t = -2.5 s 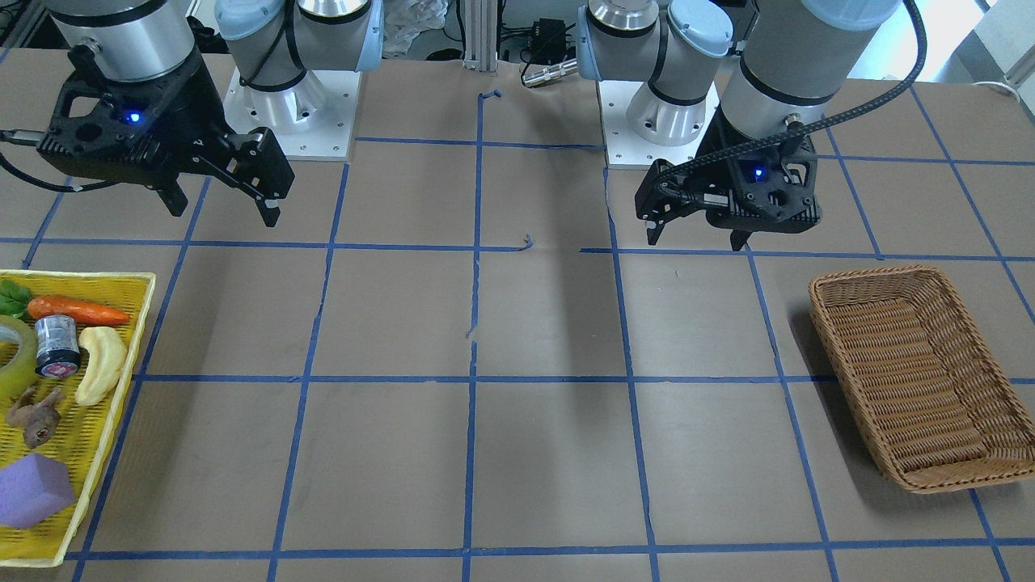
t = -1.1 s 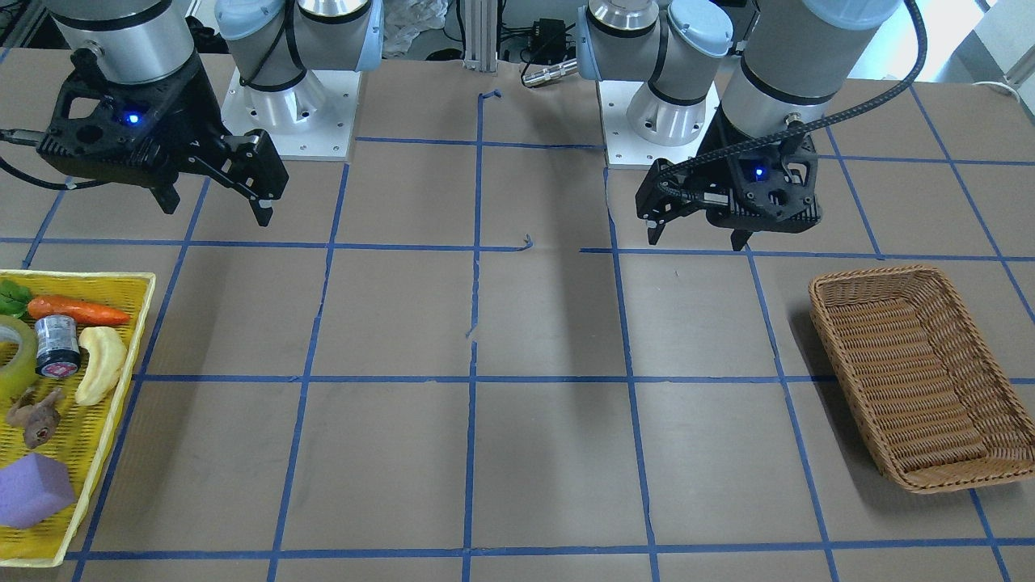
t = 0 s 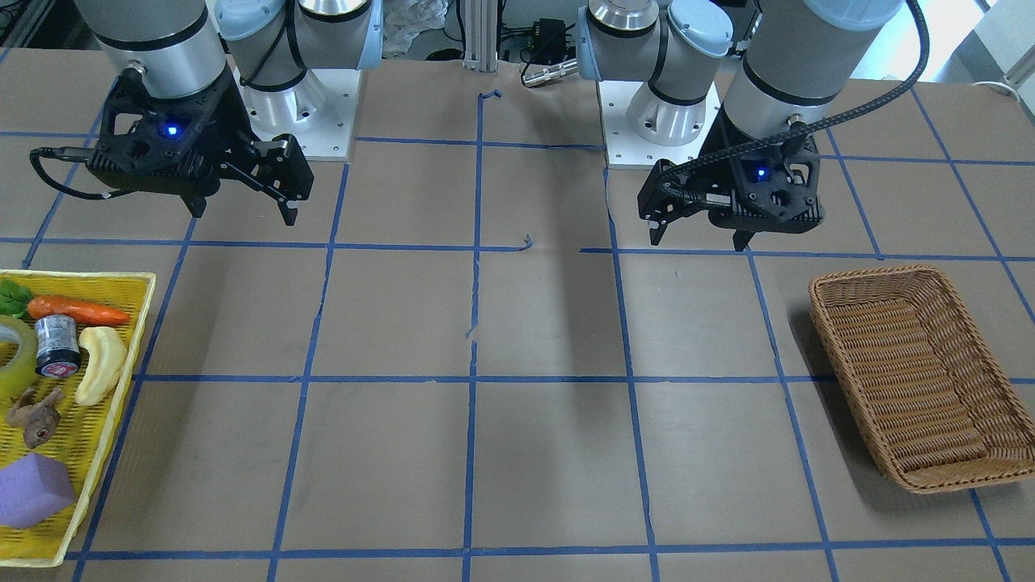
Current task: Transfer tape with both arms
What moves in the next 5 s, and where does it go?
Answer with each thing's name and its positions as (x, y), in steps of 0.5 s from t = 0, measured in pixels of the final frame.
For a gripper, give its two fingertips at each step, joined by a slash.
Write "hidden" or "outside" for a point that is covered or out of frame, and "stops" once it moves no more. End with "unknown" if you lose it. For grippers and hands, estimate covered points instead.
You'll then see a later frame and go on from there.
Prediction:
yellow tape roll: (3, 359) (3, 359) (3, 359) (3, 359) (3, 359) (3, 359) hidden hidden hidden hidden (390, 453)
robot's right gripper: (289, 219)/(205, 211) (289, 224)/(205, 218) (129, 262)/(38, 274) outside outside outside outside outside outside (149, 409)/(128, 418) (344, 454)/(327, 460)

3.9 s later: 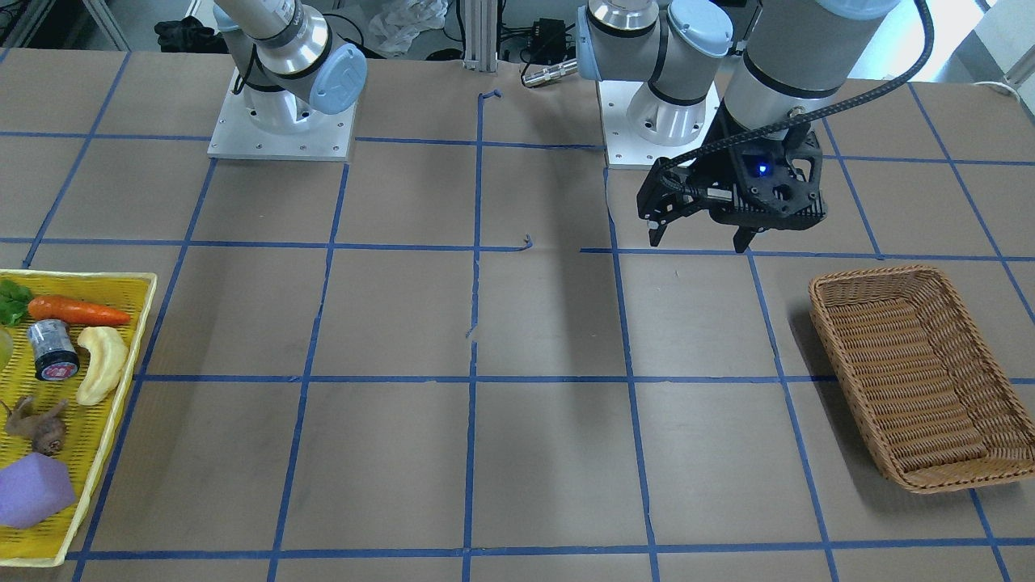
yellow tape roll: hidden hidden (390, 453) (408, 465) (431, 482) (455, 499) stops
robot's left gripper: (733, 246)/(656, 241) (734, 246)/(657, 241) (736, 246)/(659, 241) (737, 246)/(660, 242) (737, 246)/(660, 242) (736, 246)/(659, 241) (735, 246)/(658, 241) (729, 247)/(653, 243) (694, 278)/(618, 275) (591, 396)/(521, 393) (526, 462)/(458, 461)
robot's right gripper: outside (119, 405)/(98, 414) (323, 449)/(306, 454) (389, 517)/(372, 522) (426, 514)/(410, 520) (436, 505)/(416, 512) (442, 483)/(374, 505) (321, 395)/(236, 407) (245, 268)/(157, 269) (241, 215)/(151, 214) (241, 206)/(151, 205)

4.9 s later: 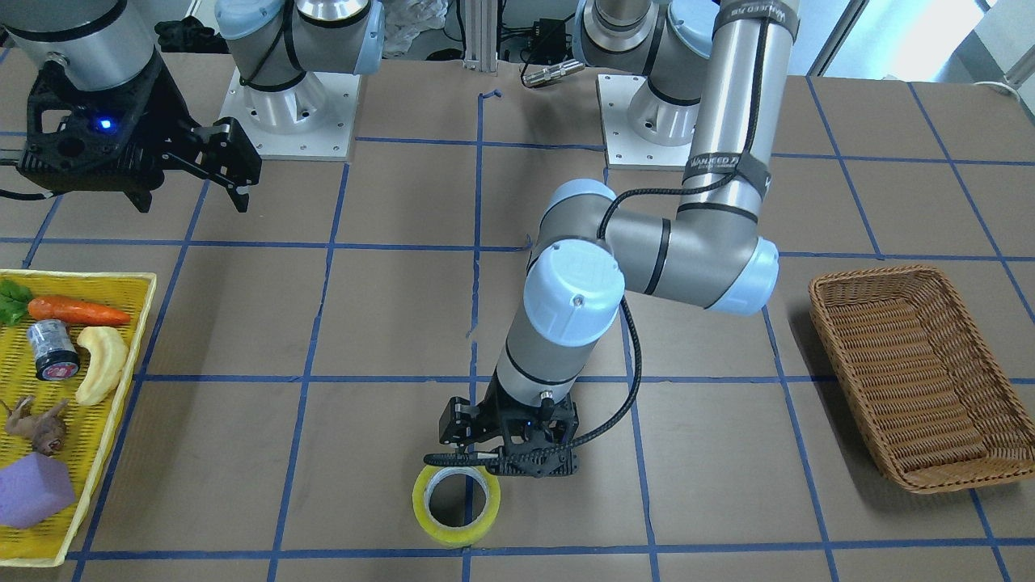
yellow tape roll: (456, 500) (456, 500) (456, 500) (515, 483) (640, 449) (773, 408) (919, 351) (920, 355) (916, 361) (909, 370) (907, 372)
robot's left gripper: (530, 454)/(462, 453) (523, 486)/(457, 486) (508, 489)/(470, 490) (502, 483)/(487, 484) (616, 453)/(600, 453) (815, 418)/(799, 417) (960, 358)/(945, 355) (963, 357)/(949, 354) (969, 369)/(938, 364) (1007, 359)/(937, 345) (884, 293)/(807, 285)
robot's right gripper: (241, 206)/(151, 205) (242, 207)/(151, 207) (241, 208)/(150, 208) (241, 226)/(149, 227) (244, 233)/(152, 236) stops

